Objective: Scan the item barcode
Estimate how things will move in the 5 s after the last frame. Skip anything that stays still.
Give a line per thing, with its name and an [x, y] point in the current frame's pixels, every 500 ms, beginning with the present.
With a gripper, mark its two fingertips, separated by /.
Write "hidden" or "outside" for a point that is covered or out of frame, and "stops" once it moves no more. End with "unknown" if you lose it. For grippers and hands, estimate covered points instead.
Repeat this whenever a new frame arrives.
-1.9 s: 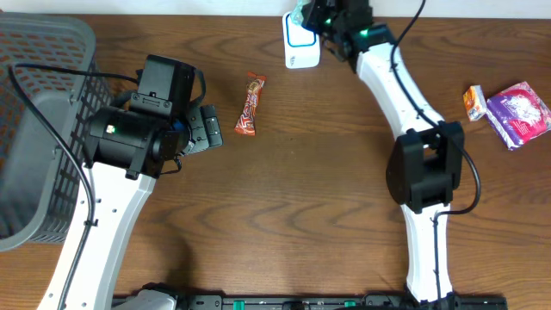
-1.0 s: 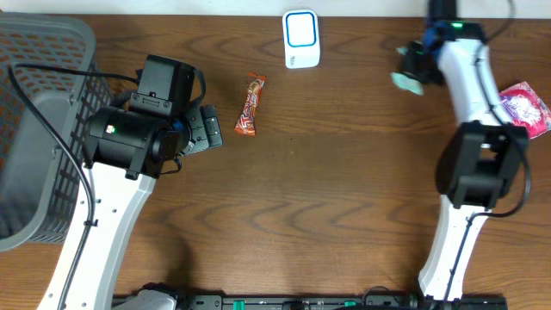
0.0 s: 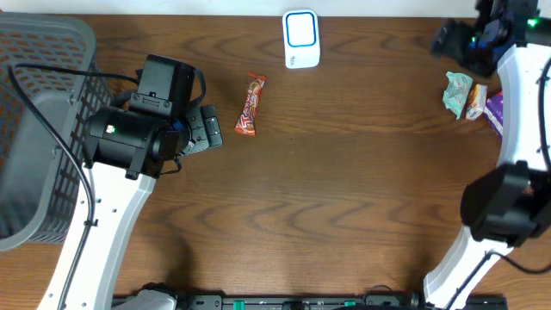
red-brown candy bar: [251, 104] [251, 104] [251, 104] [252, 104] [266, 101] [283, 77] [311, 32] [360, 47] [409, 61] [441, 73] [453, 83]
right gripper: [433, 52]/[448, 22] [304, 58]/[317, 34] [239, 99]/[246, 76] [238, 104]/[262, 102] [256, 102]/[273, 100] [275, 80]/[289, 78] [304, 38]/[317, 36] [351, 50]/[365, 48] [399, 62]/[413, 61] [428, 72]/[446, 72] [435, 77]/[463, 83]

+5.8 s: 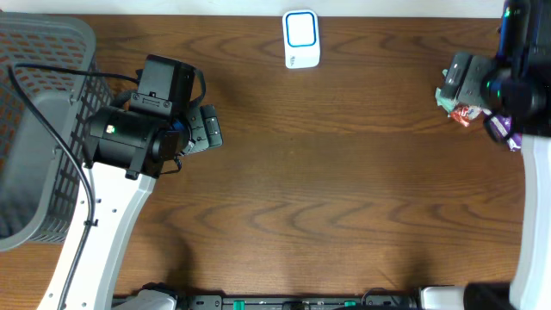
right gripper: [446, 86]/[488, 99] [429, 167]/[481, 179] [415, 201]/[471, 209] [403, 204]/[459, 206] [401, 207]/[455, 207] [402, 206]/[456, 206] [406, 193]/[461, 193] [399, 185]/[453, 181] [384, 184]/[436, 175] [384, 182]/[436, 173] [388, 179]/[439, 172]

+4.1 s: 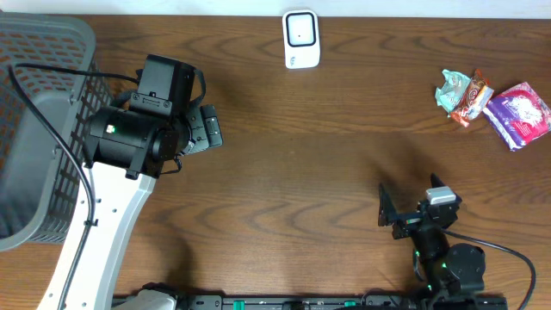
right gripper: [381, 183]/[433, 174] [385, 181]/[437, 173] [388, 179]/[440, 172] [395, 176]/[448, 173] stops

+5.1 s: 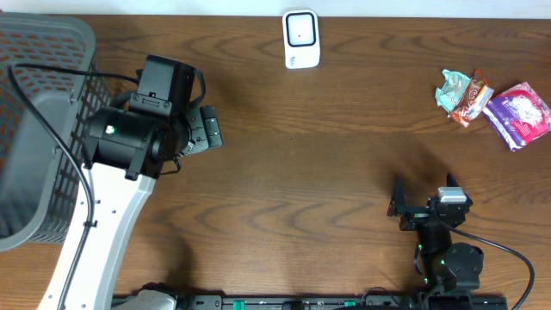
left gripper: [148, 135]/[207, 124] [142, 163]/[199, 150] [132, 185]/[186, 171] [122, 194]/[175, 182] [129, 182]/[181, 177] [139, 167]/[190, 168] [143, 164]/[195, 168] [146, 160]/[200, 169] [151, 166]/[202, 173] [153, 171]/[203, 177] [152, 171]/[201, 177]

